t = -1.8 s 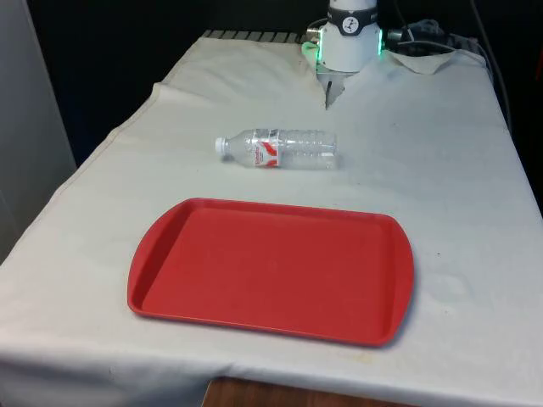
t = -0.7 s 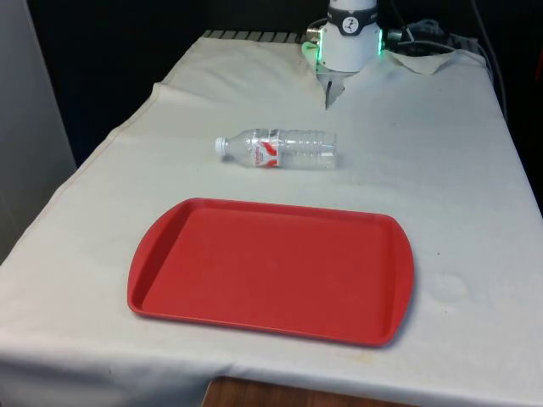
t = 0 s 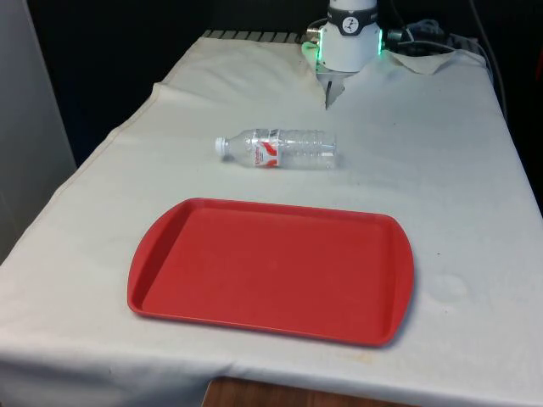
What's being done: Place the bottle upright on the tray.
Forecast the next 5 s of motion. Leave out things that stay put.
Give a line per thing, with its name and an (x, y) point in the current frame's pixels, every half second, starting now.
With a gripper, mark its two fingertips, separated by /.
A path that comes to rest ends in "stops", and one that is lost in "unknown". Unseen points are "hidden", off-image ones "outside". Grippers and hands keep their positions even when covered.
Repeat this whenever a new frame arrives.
black two-finger gripper: outside outside outside outside outside (233, 12)/(175, 11) (232, 16)/(174, 15) (231, 22)/(174, 20) (230, 27)/(177, 23) (229, 29)/(177, 21) (226, 28)/(178, 17)

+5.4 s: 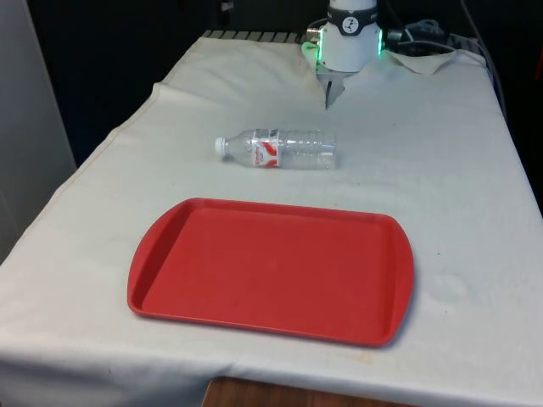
black two-finger gripper: (224, 26)/(180, 12) (222, 26)/(182, 7) (219, 27)/(183, 5) (217, 27)/(186, 4) (214, 28)/(188, 3) (211, 28)/(191, 3) (207, 29)/(194, 3) (203, 30)/(197, 3) (199, 32)/(200, 4) (195, 33)/(203, 6) (192, 34)/(206, 7)

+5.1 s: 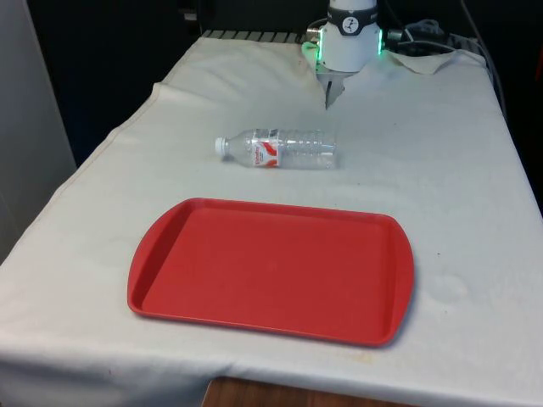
black two-finger gripper: (192, 34)/(206, 8) (191, 34)/(207, 8) (190, 35)/(208, 8) (193, 37)/(214, 13) (208, 48)/(226, 28) (231, 65)/(245, 46) (254, 81)/(264, 60) (261, 96)/(269, 74) (265, 111)/(271, 88) (273, 128)/(277, 105) (280, 141)/(283, 119)

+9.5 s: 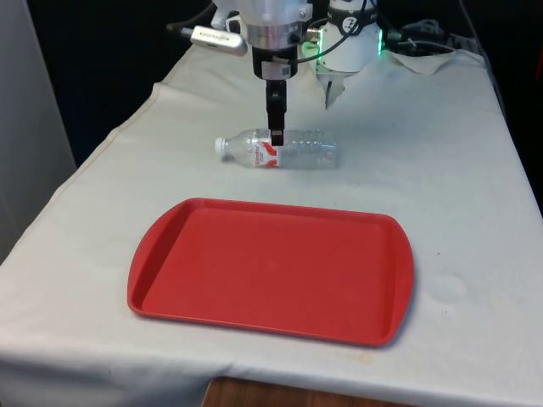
black two-finger gripper: (277, 144)/(280, 120) (278, 143)/(279, 119) (279, 142)/(279, 119) (283, 145)/(282, 121) (280, 147)/(279, 123) (272, 149)/(274, 124) (270, 150)/(274, 125) stops

